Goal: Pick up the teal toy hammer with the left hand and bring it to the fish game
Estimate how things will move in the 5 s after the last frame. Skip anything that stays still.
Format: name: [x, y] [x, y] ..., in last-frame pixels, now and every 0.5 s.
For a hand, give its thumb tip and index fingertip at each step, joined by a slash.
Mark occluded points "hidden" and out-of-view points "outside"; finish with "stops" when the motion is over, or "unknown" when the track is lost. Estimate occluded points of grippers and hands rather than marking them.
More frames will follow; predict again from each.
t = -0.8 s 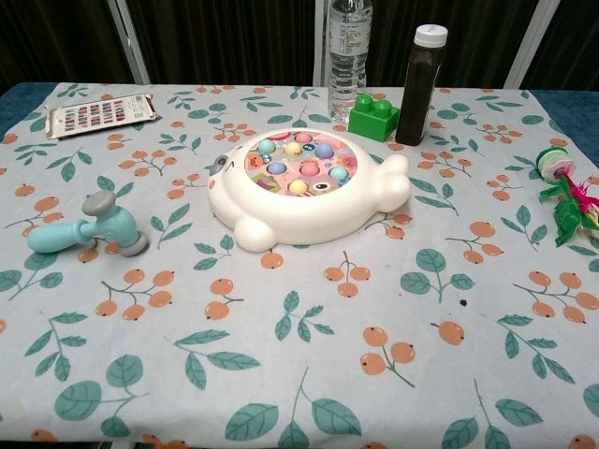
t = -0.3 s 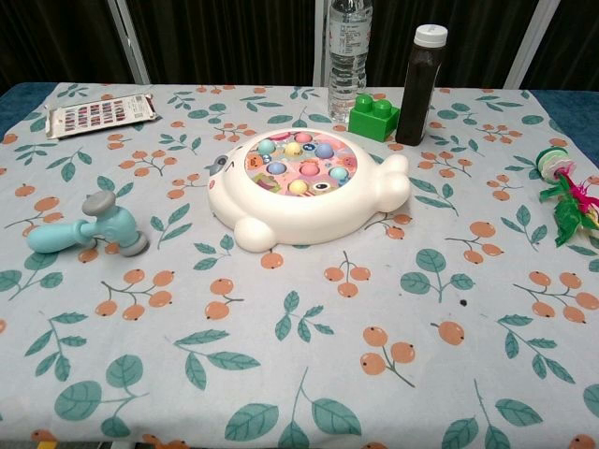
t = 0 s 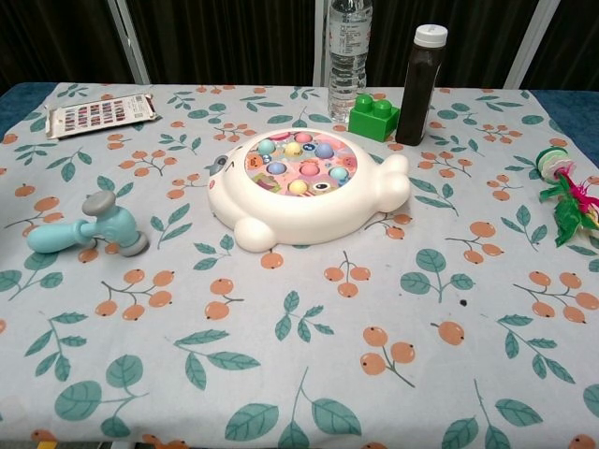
teal toy hammer: [94, 228] [94, 228] [94, 228] [94, 228] [94, 228] [99, 207] [132, 124] [208, 86] [234, 107] [237, 116] [239, 109]
left robot hand: outside [50, 239]/[79, 190] [88, 243]/[102, 199] [94, 241]/[102, 202] [100, 238]/[101, 205] [109, 215]/[107, 189] [143, 135]/[141, 105] [219, 94]/[217, 67] [244, 115]/[246, 90] [246, 126]/[248, 100] [249, 118]/[249, 93]

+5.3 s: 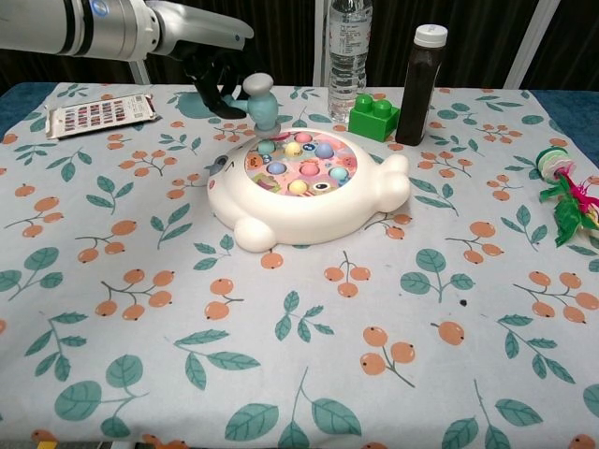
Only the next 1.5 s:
teal toy hammer: [236, 105] [179, 110] [143, 155] [138, 168]
left robot hand: [246, 115]/[246, 90] [188, 119]/[186, 91] [151, 162]/[151, 138] [145, 176]/[148, 152]

